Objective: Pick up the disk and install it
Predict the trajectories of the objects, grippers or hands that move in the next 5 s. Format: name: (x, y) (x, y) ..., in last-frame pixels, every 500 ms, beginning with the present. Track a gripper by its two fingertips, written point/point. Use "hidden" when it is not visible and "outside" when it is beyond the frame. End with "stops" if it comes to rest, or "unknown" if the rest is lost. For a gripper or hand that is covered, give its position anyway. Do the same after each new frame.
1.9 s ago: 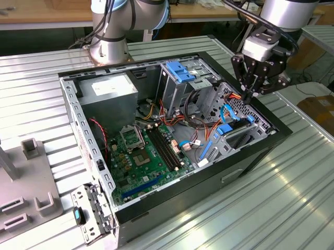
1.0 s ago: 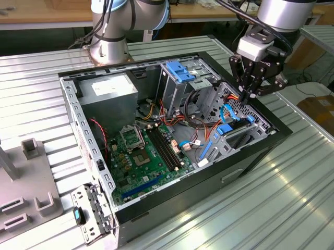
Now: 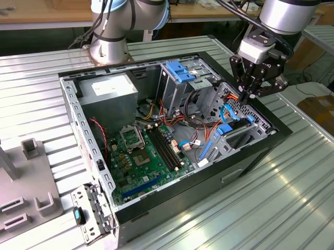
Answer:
black SATA power connector with coloured wires: (242, 102) (242, 102) (242, 102) (241, 102) (242, 102) (242, 103) (242, 103) (242, 103) (243, 106) (244, 109) (243, 109)
gripper: (244, 100)/(247, 101) (244, 100)/(247, 101) (244, 100)/(246, 101) (244, 100)/(246, 102) (245, 101)/(247, 102) (245, 101)/(247, 103) (245, 101)/(247, 103) (245, 101)/(247, 103) (245, 104)/(247, 105) (247, 106)/(249, 108) (244, 104)/(246, 106)

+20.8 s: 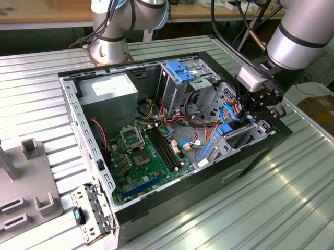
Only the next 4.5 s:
gripper: (242, 118)/(244, 120) (242, 118)/(244, 120) (240, 116)/(246, 122) (238, 113)/(248, 124) (243, 105)/(254, 116) (240, 99)/(251, 110) (241, 95)/(252, 106) (241, 93)/(252, 105) (240, 93)/(252, 105) (238, 94)/(249, 106)

